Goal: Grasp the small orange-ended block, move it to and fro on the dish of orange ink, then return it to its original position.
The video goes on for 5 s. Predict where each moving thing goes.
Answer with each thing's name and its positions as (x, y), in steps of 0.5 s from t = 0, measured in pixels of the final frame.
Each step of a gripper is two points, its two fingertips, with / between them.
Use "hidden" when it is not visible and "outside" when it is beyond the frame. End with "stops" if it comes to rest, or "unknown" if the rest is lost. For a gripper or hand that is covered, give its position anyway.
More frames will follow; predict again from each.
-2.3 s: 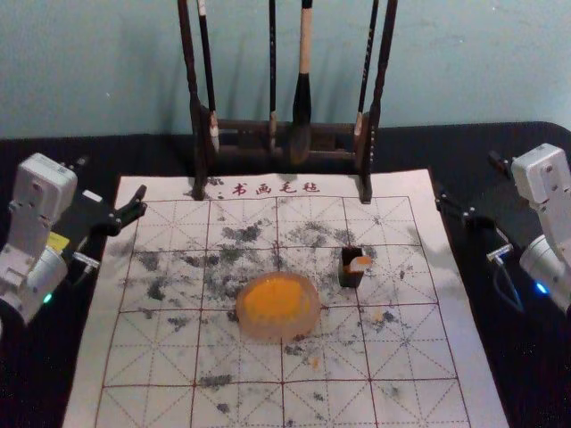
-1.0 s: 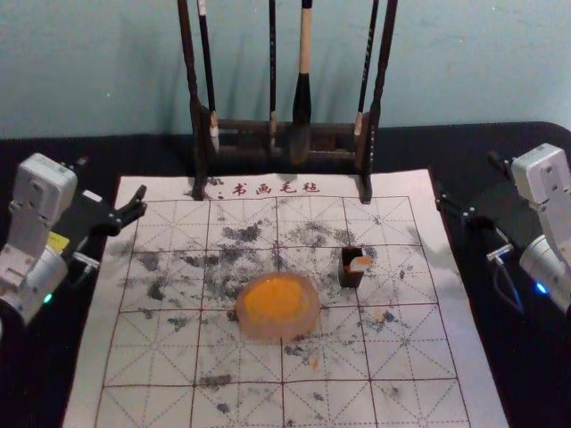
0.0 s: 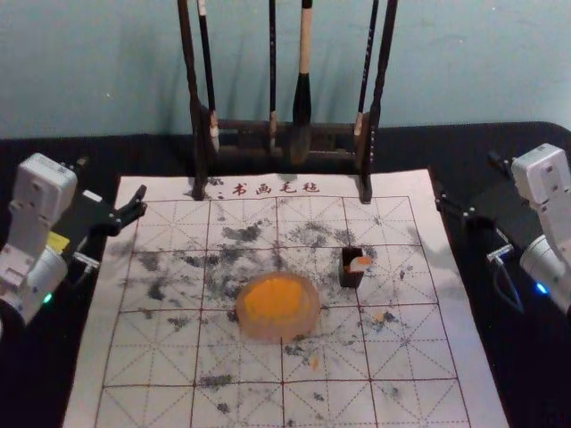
small orange ink stick: (356, 266) (356, 266) (356, 266) (356, 266) (356, 266) (356, 266) (356, 265) (357, 264) (358, 263) (361, 252) (361, 234)
robot's right gripper: (438, 182)/(490, 153) (407, 220)/(448, 180) (370, 278)/(395, 225) (352, 285)/(368, 230) (347, 282)/(360, 226) (343, 285)/(355, 229) (343, 281)/(354, 231) (346, 268)/(351, 243) (350, 260)/(352, 251) (352, 245)/(354, 237) (360, 226)/(362, 217)

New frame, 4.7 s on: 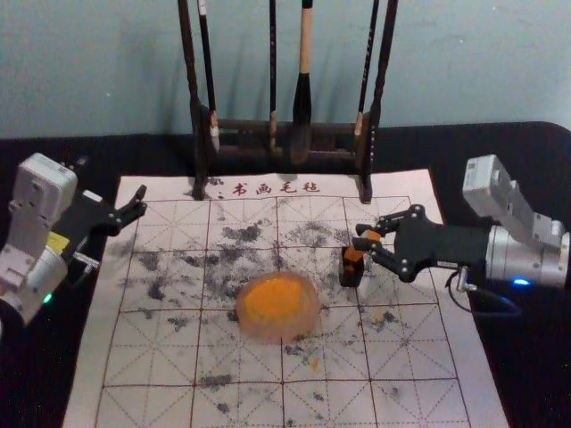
small orange ink stick: (362, 245) (360, 227) (313, 242) (293, 254) (279, 264) (274, 272) (280, 276) (288, 280) (292, 291) (284, 300) (269, 294)
robot's right gripper: (355, 237)/(357, 229) (351, 219)/(353, 210) (303, 231)/(304, 222) (277, 256)/(276, 247) (265, 260)/(264, 251) (262, 267)/(261, 258) (268, 272)/(266, 263) (277, 274)/(275, 266) (282, 289)/(280, 280) (273, 299)/(270, 290) (257, 293)/(255, 284)

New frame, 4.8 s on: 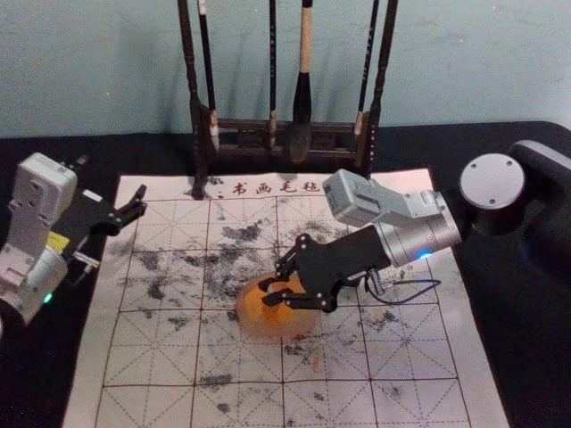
small orange ink stick: (274, 300) (262, 286) (269, 279) (281, 279) (290, 280) (295, 287) (287, 296) (276, 299) (265, 293) (270, 286) (275, 280)
robot's right gripper: (262, 297)/(260, 288) (251, 283)/(249, 274) (257, 275)/(255, 266) (270, 274)/(269, 266) (279, 275)/(278, 266) (285, 285)/(283, 276) (279, 298)/(277, 289) (265, 299)/(263, 290) (254, 292)/(252, 283) (254, 281)/(251, 272) (262, 274)/(260, 265)

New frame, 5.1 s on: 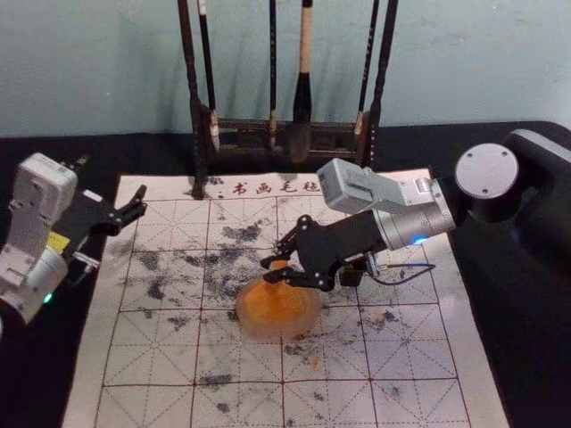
small orange ink stick: (276, 278) (288, 278) (283, 285) (277, 292) (272, 295) (266, 287) (269, 280) (276, 277) (279, 274) (281, 269) (305, 262)
robot's right gripper: (263, 274)/(262, 265) (277, 274)/(275, 265) (281, 281)/(279, 272) (273, 295)/(271, 286) (260, 295)/(258, 285) (254, 286)/(252, 277) (256, 275)/(253, 266) (265, 272)/(263, 263) (268, 273)/(266, 264) (269, 267)/(267, 257) (286, 254)/(284, 244)

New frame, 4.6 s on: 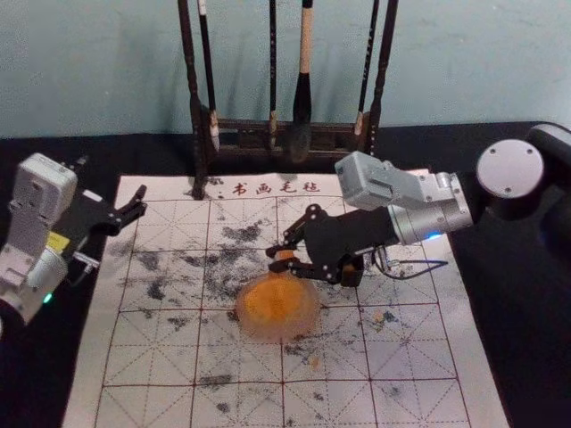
small orange ink stick: (281, 267) (311, 260) (341, 253) (371, 245) (365, 247) (359, 249) (355, 252) (355, 258) (356, 262) (356, 264) (357, 267)
robot's right gripper: (269, 264)/(268, 255) (294, 252)/(293, 242) (342, 244)/(342, 234) (360, 241)/(360, 232) (352, 238)/(352, 229) (346, 240)/(346, 231) (344, 251)/(344, 242) (344, 256)/(344, 247) (343, 260)/(343, 242) (342, 274)/(342, 230) (336, 224)/(353, 168)

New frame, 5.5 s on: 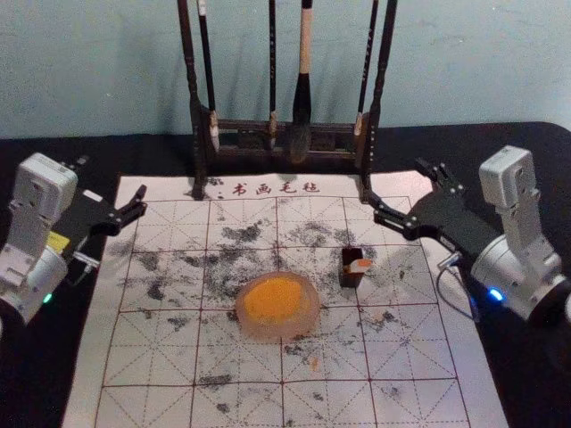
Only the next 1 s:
robot's right gripper: (372, 192)/(418, 160) (373, 201)/(421, 177) (373, 199)/(422, 176)

